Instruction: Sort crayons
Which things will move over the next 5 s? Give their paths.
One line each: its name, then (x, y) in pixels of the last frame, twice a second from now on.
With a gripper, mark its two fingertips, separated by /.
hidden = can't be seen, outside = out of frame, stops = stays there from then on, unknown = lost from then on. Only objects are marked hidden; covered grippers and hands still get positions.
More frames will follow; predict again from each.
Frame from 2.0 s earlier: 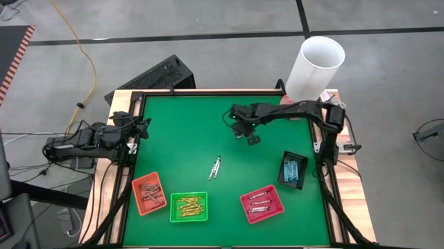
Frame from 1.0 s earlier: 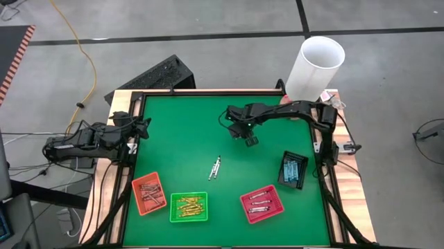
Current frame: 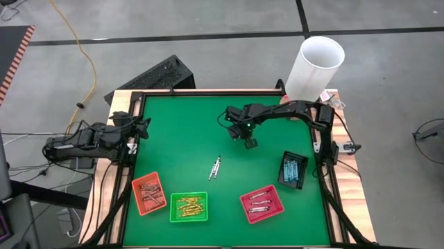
white crayon: (241, 136) (239, 136) (239, 136) (242, 166) hidden hidden hidden hidden hidden hidden hidden
robot's right gripper: (242, 136)/(241, 136) (240, 136)/(240, 136) (237, 137)/(237, 137) (239, 164)/(239, 164) (258, 195)/(258, 195) (267, 198)/(267, 198) (262, 197)/(262, 197) (262, 198)/(262, 198) (263, 201)/(263, 201) stops

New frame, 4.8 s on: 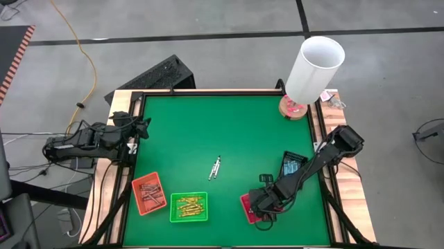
white crayon: (212, 172) (212, 172) (212, 172) (212, 172) (212, 172) (212, 172) (212, 172) (208, 170) (203, 169) (192, 164) (185, 162)
white crayon: (217, 163) (217, 163) (217, 163) hidden hidden hidden hidden hidden (244, 153) hidden (262, 131)
robot's right gripper: (261, 203)/(261, 199) (257, 200)/(257, 196) (229, 186)/(228, 182) (211, 162)/(210, 158) (215, 161)/(213, 157) (220, 161)/(216, 155) (220, 160)/(215, 156) (223, 162)/(218, 158) (221, 160)/(220, 159) (221, 162)/(221, 162) (223, 163)/(223, 163)

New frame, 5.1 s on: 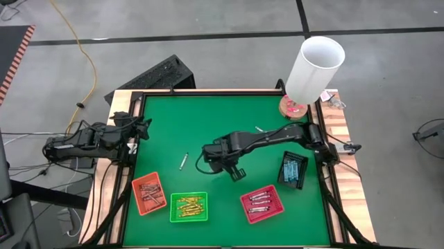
white crayon: (262, 131) (267, 125) (271, 119) (276, 113) (277, 112) (277, 112) (277, 112) (277, 112) (277, 112) (277, 112) hidden
robot's right gripper: (226, 163)/(226, 163) (248, 176)/(248, 176) (263, 182)/(263, 182) (273, 196)/(273, 196) (272, 197)/(272, 197) (271, 201)/(271, 201) (273, 204)/(273, 202) (268, 203)/(268, 200) (258, 150)/(260, 147) (265, 126)/(269, 121) (270, 114)/(274, 108)

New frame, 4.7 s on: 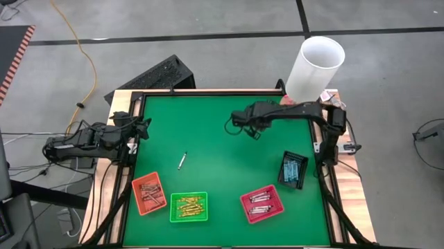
white crayon: hidden (277, 112) (277, 112) (277, 112) hidden (262, 124) (257, 130) hidden (253, 131) stops
robot's right gripper: (265, 121)/(269, 115) (269, 111)/(273, 105) (274, 108)/(274, 107) (278, 107)/(278, 107) (277, 115)/(277, 115) (255, 121)/(255, 121) (252, 124)/(254, 120) (250, 131)/(253, 126) (248, 134)/(251, 129) (249, 134)/(251, 130) (252, 133)/(252, 133)

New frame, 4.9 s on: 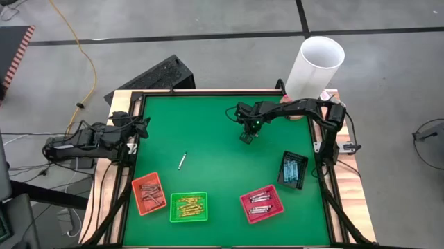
white crayon: (254, 131) hidden hidden hidden hidden hidden hidden hidden (257, 203) stops
robot's right gripper: (252, 133)/(252, 132) (250, 131)/(250, 131) (241, 144)/(241, 144) (254, 185)/(254, 185) (259, 200)/(259, 200) (264, 206)/(264, 206) (263, 207)/(263, 204) (253, 202)/(253, 199) (210, 162)/(210, 160) (180, 153)/(179, 150) (167, 142)/(167, 139)

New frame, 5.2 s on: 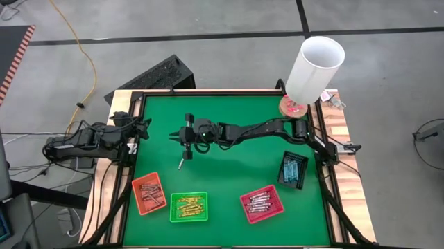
white crayon: (182, 160) (182, 160) (182, 160) (187, 162) (194, 164) (200, 166) hidden hidden hidden hidden hidden
robot's left gripper: (144, 116)/(151, 119) (156, 127)/(160, 130) (168, 149)/(168, 149) (174, 156)/(174, 156) (182, 163)/(182, 163) (194, 162)/(194, 162) (187, 151)/(187, 151) (172, 139)/(173, 141) (168, 134)/(172, 140) stops
robot's right gripper: (169, 139)/(169, 136) (184, 135)/(184, 132) (199, 131)/(199, 127) (204, 136)/(205, 132) (205, 136)/(205, 133) (208, 138)/(208, 134) (216, 158)/(215, 155) (216, 165)/(214, 163) (223, 173)/(219, 169) (235, 175)/(230, 172) (237, 174)/(234, 172)

